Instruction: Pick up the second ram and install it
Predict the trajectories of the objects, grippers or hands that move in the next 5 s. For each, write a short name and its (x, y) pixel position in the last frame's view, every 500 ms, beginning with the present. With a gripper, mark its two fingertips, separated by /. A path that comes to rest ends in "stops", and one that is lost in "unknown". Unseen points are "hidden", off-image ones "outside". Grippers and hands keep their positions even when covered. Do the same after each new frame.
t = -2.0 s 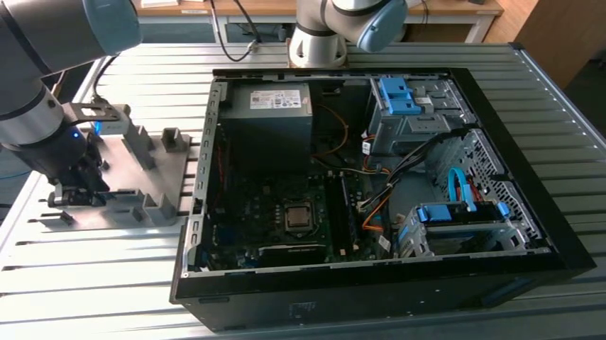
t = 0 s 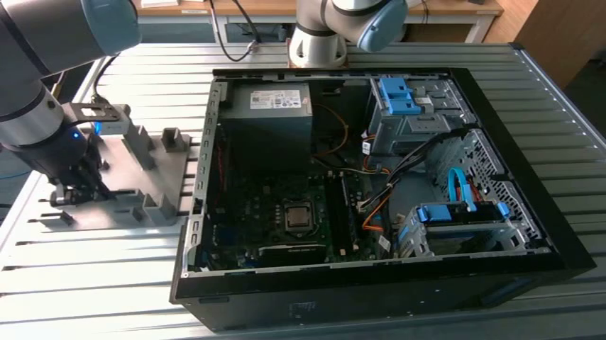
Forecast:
RAM stick: (95, 198) (95, 198) (95, 197) (95, 197) (94, 196) (92, 194) (90, 192) (88, 189) (84, 185) (79, 179) (74, 173)
gripper: (102, 192)/(100, 201) (101, 195)/(101, 198) (101, 195)/(101, 198) (101, 195)/(101, 198) (101, 195)/(100, 197) (99, 192)/(98, 195) (97, 191)/(97, 193) (96, 189)/(95, 191) (93, 186)/(93, 188) (87, 179)/(87, 181) (81, 171)/(80, 174)

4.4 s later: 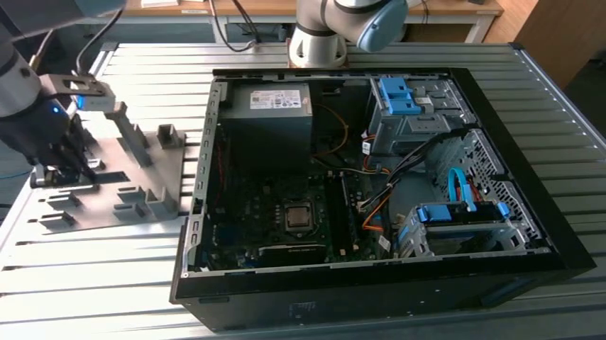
RAM stick: (80, 180) (75, 174) (69, 169) (65, 164) (60, 159) (56, 155) (52, 150) (48, 146) (44, 142) (40, 139) (35, 134)
gripper: (89, 180)/(88, 183) (82, 173)/(81, 175) (78, 168)/(77, 170) (74, 163)/(73, 165) (69, 157)/(68, 159) (66, 153)/(65, 155) (62, 149)/(62, 152) (59, 146)/(58, 148) (56, 142)/(55, 144) (52, 138)/(52, 140) (49, 134)/(48, 136)

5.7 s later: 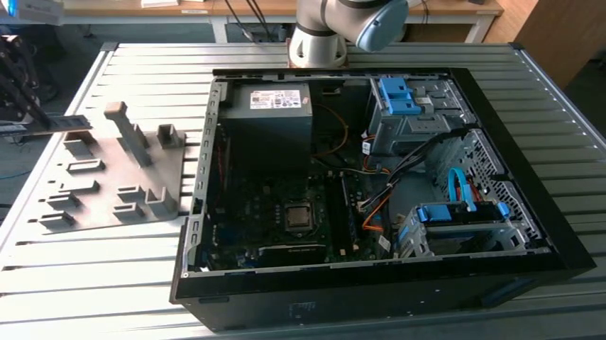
RAM stick: (28, 127) (24, 122) (19, 116) (14, 110) (9, 104) (6, 98) (3, 92) (1, 85) (0, 82) (2, 81) (12, 81)
gripper: (43, 126)/(41, 129) (39, 122)/(38, 125) (35, 117)/(34, 120) (29, 111)/(28, 113) (24, 105)/(23, 108) (19, 99)/(18, 102) (12, 92)/(11, 95) (7, 85)/(5, 88) (3, 81)/(2, 84) (3, 81)/(2, 84) (11, 81)/(9, 84)

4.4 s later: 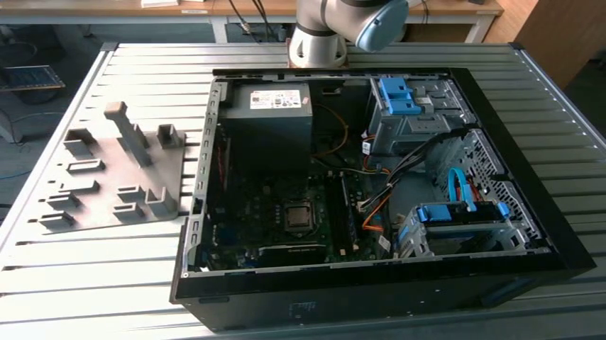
RAM stick: (0, 81) (10, 81) (20, 80) (31, 80) (41, 79) (58, 79) (75, 79) (92, 78) (107, 78) (121, 77) (134, 76)
gripper: (3, 81)/(2, 84) (8, 81)/(7, 84) (24, 81)/(23, 83) (40, 81)/(39, 83) (56, 80)/(55, 83) (72, 80)/(71, 82) (90, 79)/(89, 82) (105, 79)/(105, 82) (119, 79)/(119, 81) (134, 78)/(133, 81) (147, 78)/(146, 81)

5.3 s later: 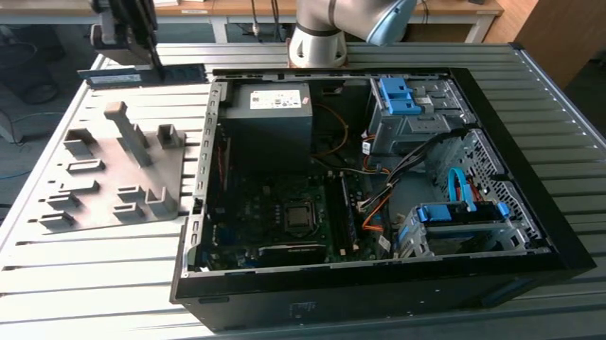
RAM stick: (142, 76) (156, 76) (168, 76) (181, 76) (192, 76) (203, 75) (213, 75) (224, 75) (233, 75) (241, 75) (251, 74)
gripper: (155, 78)/(154, 80) (167, 78)/(167, 80) (179, 77)/(179, 80) (191, 77)/(190, 80) (202, 77)/(202, 79) (212, 77)/(212, 79) (223, 76)/(223, 79) (233, 76)/(233, 79) (242, 76)/(242, 79) (250, 76)/(250, 78) (258, 76)/(258, 78)

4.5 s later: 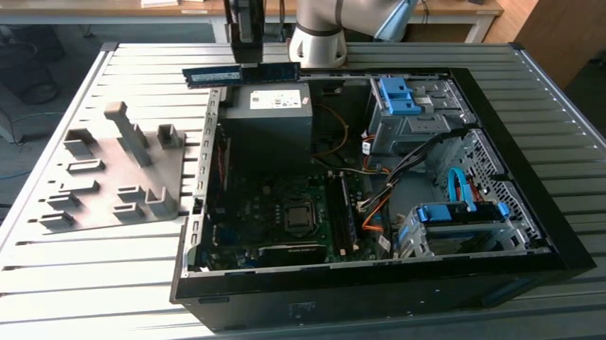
RAM stick: (241, 75) (251, 74) (260, 74) (270, 74) (279, 74) (287, 74) (296, 75) (298, 80) (298, 87) (298, 94) (298, 101)
gripper: (250, 76)/(250, 78) (258, 76)/(258, 78) (267, 76)/(267, 78) (279, 75)/(279, 78) (294, 76)/(294, 78) (303, 76)/(304, 78) (304, 76)/(304, 78) (304, 80)/(305, 83) (305, 91)/(305, 93) (305, 98)/(305, 100) (305, 102)/(305, 105)

